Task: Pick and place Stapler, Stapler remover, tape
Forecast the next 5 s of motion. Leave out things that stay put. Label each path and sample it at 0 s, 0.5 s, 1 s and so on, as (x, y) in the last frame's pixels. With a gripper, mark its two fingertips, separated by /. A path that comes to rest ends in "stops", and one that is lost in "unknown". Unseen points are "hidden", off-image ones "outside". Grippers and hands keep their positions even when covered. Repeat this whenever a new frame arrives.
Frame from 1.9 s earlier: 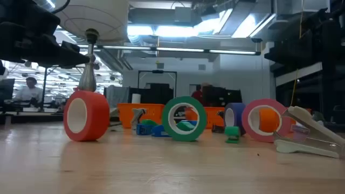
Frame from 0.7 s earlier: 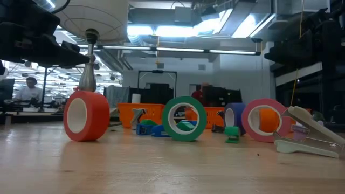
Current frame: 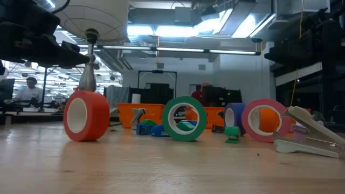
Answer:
robot's right gripper: (270, 52)/(265, 57) (270, 52)/(265, 57) (269, 57)/(264, 61) (269, 69)/(263, 72) (270, 74)/(263, 76) (270, 93)/(263, 92) (273, 85)/(259, 85) (276, 83)/(258, 89) (276, 79)/(259, 88) (271, 105)/(265, 110) (270, 114)/(266, 115)

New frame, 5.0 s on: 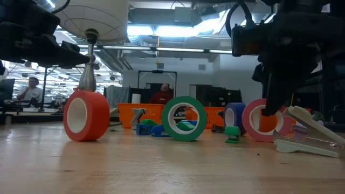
pink tape roll: (267, 120) (257, 114) (235, 88) (221, 88) (206, 89) hidden hidden hidden hidden hidden hidden
robot's right gripper: (270, 114)/(266, 115) (261, 108)/(255, 108) (239, 83)/(236, 85) (208, 74)/(208, 75) (208, 88)/(207, 87) (203, 107)/(202, 105) (201, 114)/(200, 112) (204, 115)/(203, 111) (201, 108)/(200, 105) (195, 86)/(195, 83) (213, 75)/(213, 76)

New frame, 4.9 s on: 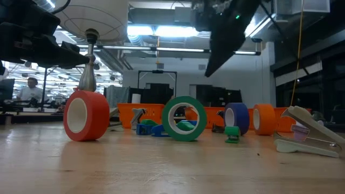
dark blue tape roll: (237, 119) (237, 119) (237, 119) (237, 119) (237, 119) (237, 119) (234, 119) (232, 119) (232, 119) (231, 112) (222, 80)
robot's right gripper: (207, 77)/(207, 77) (219, 66)/(220, 70) (225, 71)/(236, 77) (236, 80)/(249, 85) (234, 95)/(247, 97) (231, 100)/(244, 102) (227, 103)/(240, 105) (227, 106)/(240, 108) (228, 117)/(241, 118) (232, 111)/(239, 111) (226, 72)/(230, 75)

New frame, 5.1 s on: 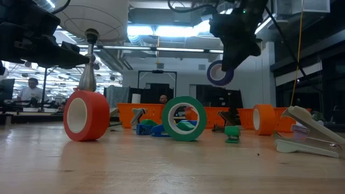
dark blue tape roll: (220, 73) (212, 77) (208, 85) (204, 101) hidden hidden hidden hidden hidden hidden hidden
robot's right gripper: (224, 72)/(228, 74) (218, 77)/(217, 77) (214, 87)/(212, 86) (211, 108)/(209, 107) (210, 115)/(207, 114) (209, 115)/(206, 113) (211, 110)/(208, 108) (214, 99)/(212, 99) (219, 87)/(220, 88) (220, 75)/(230, 78) (223, 73)/(240, 76)

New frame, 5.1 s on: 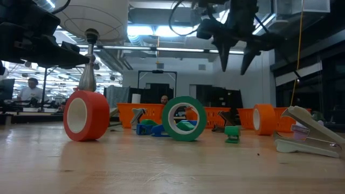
orange tape roll: (265, 120) (265, 120) (265, 120) (265, 120) (265, 120) (265, 120) (265, 120) (263, 120) (253, 120) (239, 100) (233, 81)
robot's right gripper: (225, 72)/(243, 75) (241, 69)/(261, 71) (244, 76)/(266, 76) (241, 85)/(264, 84) (233, 84)/(254, 85) (239, 86)/(269, 84) (246, 114)/(284, 112) (252, 116)/(270, 115) (248, 115)/(259, 115) (234, 95)/(245, 95) (228, 77)/(239, 77)

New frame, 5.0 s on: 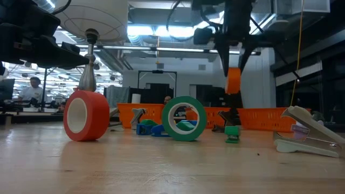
orange tape roll: (233, 81) (228, 70) (220, 71) (212, 84) (208, 96) (208, 100) (207, 100) hidden hidden hidden hidden
robot's right gripper: (228, 77)/(239, 77) (226, 64)/(233, 64) (221, 69)/(225, 68) (217, 82)/(215, 82) (212, 96)/(209, 95) (211, 100)/(208, 99) (211, 101)/(209, 100) (210, 106)/(208, 105) (208, 99)/(206, 97) (205, 91)/(204, 90) (200, 81)/(199, 81)

